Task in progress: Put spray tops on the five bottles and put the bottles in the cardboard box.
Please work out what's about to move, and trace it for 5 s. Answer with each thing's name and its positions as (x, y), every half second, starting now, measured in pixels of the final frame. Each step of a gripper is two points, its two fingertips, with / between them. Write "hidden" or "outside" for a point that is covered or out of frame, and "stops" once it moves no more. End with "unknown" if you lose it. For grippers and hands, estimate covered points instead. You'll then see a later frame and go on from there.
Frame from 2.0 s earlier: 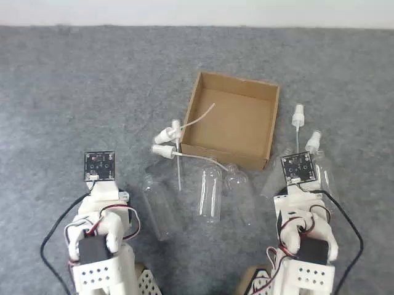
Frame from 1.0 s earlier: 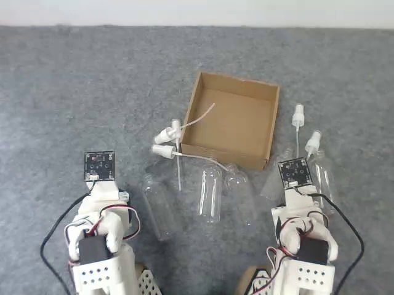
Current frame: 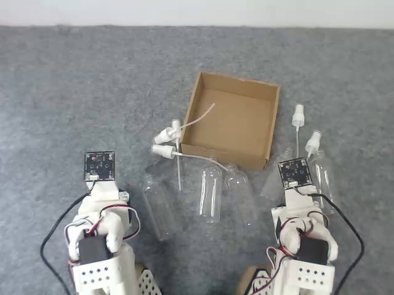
left gripper: (106, 192)/(114, 192) (106, 192)/(114, 192) (102, 187)/(111, 188) (93, 177)/(103, 178) (83, 166)/(95, 168) (79, 157)/(91, 160) (83, 152)/(94, 154) (87, 147)/(97, 149) (74, 143)/(84, 145) (56, 141)/(67, 141) (39, 138)/(49, 137)
right gripper: (286, 203)/(294, 202) (286, 203)/(294, 202) (289, 199)/(298, 198) (298, 188)/(307, 188) (306, 177)/(317, 177) (308, 163)/(320, 162) (299, 143)/(315, 141) (290, 123)/(309, 120) (275, 111)/(293, 108) (258, 102)/(274, 99) (241, 93)/(255, 90)

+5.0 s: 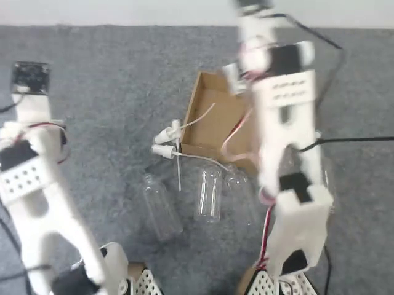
white spray top: hidden (168, 148) (136, 148) (86, 152) stops
white spray top: (307, 157) (307, 157) (307, 157) (307, 157) hidden (307, 157) (307, 157) (295, 128) (245, 127) (185, 134) (149, 149)
white spray top: (180, 127) hidden (180, 126) (179, 125) (176, 119) (170, 113) stops
left gripper: (39, 138)/(49, 137) (33, 141)/(43, 140) (32, 141)/(42, 140) (32, 142)/(43, 142) (34, 143)/(44, 143) (35, 145)/(45, 144) (35, 145)/(46, 144) (35, 145)/(46, 144) (36, 146)/(46, 145) stops
right gripper: (241, 93)/(255, 90) (153, 139)/(167, 130) (155, 138)/(173, 127) (206, 122)/(224, 116) (283, 124)/(303, 122) (300, 135)/(320, 136) (304, 143)/(321, 144) (288, 113)/(303, 113) (236, 113)/(250, 111) (174, 120)/(188, 116) (142, 129)/(159, 123)

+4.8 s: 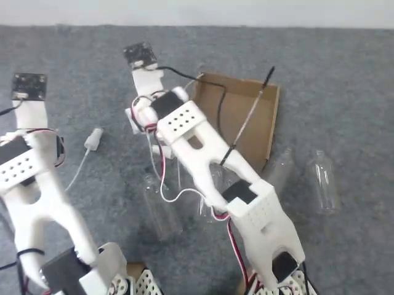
white spray top: (149, 138) (148, 167) stops
clear plastic bottle: (324, 183) (324, 183) (324, 183) (324, 183) (324, 183) (324, 183) hidden (353, 179) (353, 179) hidden hidden
left gripper: (38, 148)/(48, 147) (38, 148)/(48, 147) (58, 147)/(68, 148) (86, 144)/(96, 146) (79, 138)/(89, 141) (76, 135)/(87, 138) (76, 136)/(92, 141) (94, 154)/(115, 161) (112, 168)/(133, 178) (115, 170)/(137, 181) (107, 161)/(128, 171)
right gripper: (137, 124)/(151, 119) (151, 136)/(170, 128) (205, 127)/(224, 120) (314, 154)/(336, 150) (315, 163)/(340, 160) (311, 172)/(340, 170) (322, 179)/(351, 175) (328, 175)/(357, 164) (327, 170)/(356, 157) (332, 168)/(362, 161) (332, 173)/(361, 168)

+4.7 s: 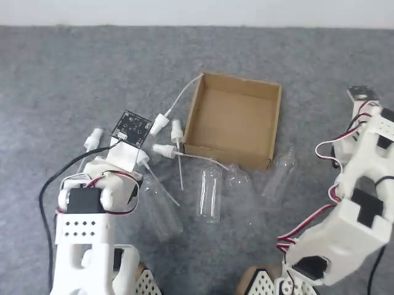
white spray top: (86, 152) (86, 152) (86, 152) (86, 152) (86, 152) (67, 146) (78, 116) (97, 80) (111, 77) (135, 89) (133, 85)
clear plastic bottle: hidden hidden hidden hidden hidden hidden hidden (179, 151) (173, 162) stops
left gripper: (115, 170)/(137, 181) (101, 155)/(123, 165) (87, 141)/(109, 149) (79, 130)/(100, 137) (87, 135)/(104, 141) (67, 118)/(82, 123) (65, 84)/(83, 83) (70, 48)/(92, 39) (85, 48)/(104, 40) (114, 61)/(132, 54) (109, 55)/(129, 48)
right gripper: (336, 167)/(366, 163) (329, 177)/(358, 171) (323, 188)/(350, 178) (318, 196)/(343, 184) (319, 195)/(343, 183) (311, 173)/(334, 162) (243, 162)/(267, 147) (162, 156)/(187, 136) (153, 167)/(176, 142) (152, 168)/(175, 143) (154, 166)/(177, 141)

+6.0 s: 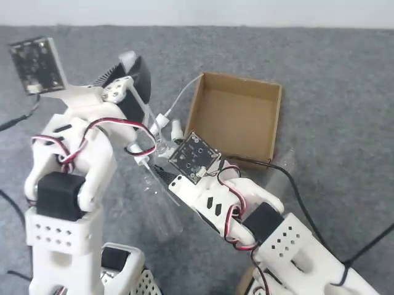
white spray top: (141, 92) (156, 109) (173, 119) (175, 119) (180, 118) (181, 117) (188, 110) (199, 96) (205, 82) (211, 67) (216, 61)
clear plastic bottle: (174, 161) (180, 155) (187, 148) (189, 143) (187, 141) (187, 141) (192, 135) (202, 121) (205, 107) (208, 92) (211, 84)
left gripper: (121, 62)/(140, 57) (138, 83)/(156, 80) (157, 98)/(175, 97) (161, 101)/(179, 102) (156, 94)/(178, 96) (142, 80)/(169, 82) (137, 87)/(162, 89) (124, 94)/(149, 95) (132, 105)/(159, 108) (141, 116)/(168, 121) (145, 123)/(172, 128)
right gripper: (155, 165)/(177, 140) (162, 160)/(185, 136) (169, 150)/(190, 128) (169, 141)/(189, 120) (168, 133)/(193, 117) (167, 132)/(193, 116) (173, 127)/(199, 111) (184, 113)/(211, 98) (189, 96)/(217, 84) (194, 80)/(223, 70) (199, 72)/(228, 64)

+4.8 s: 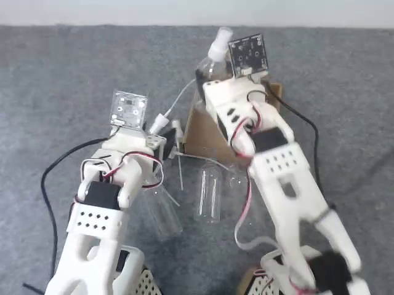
white spray top: (215, 59) (217, 63) (219, 67) (218, 70) (220, 69) (220, 69) (221, 70) (222, 71) hidden hidden hidden
clear plastic bottle: (209, 83) (212, 86) (215, 88) (216, 90) (215, 89) (215, 88) (215, 89) (216, 90) hidden hidden hidden
left gripper: (147, 123)/(174, 128) (143, 122)/(168, 127) (139, 121)/(162, 125) (137, 121)/(160, 124) (141, 122)/(164, 125) stops
right gripper: (198, 70)/(227, 62) (201, 75)/(229, 67) (205, 79)/(230, 72) (204, 80)/(229, 74) (205, 79)/(231, 74) (205, 79)/(232, 74) (204, 78)/(236, 70) (203, 76)/(240, 65) (203, 70)/(239, 59) (204, 60)/(242, 49) (204, 42)/(245, 31)

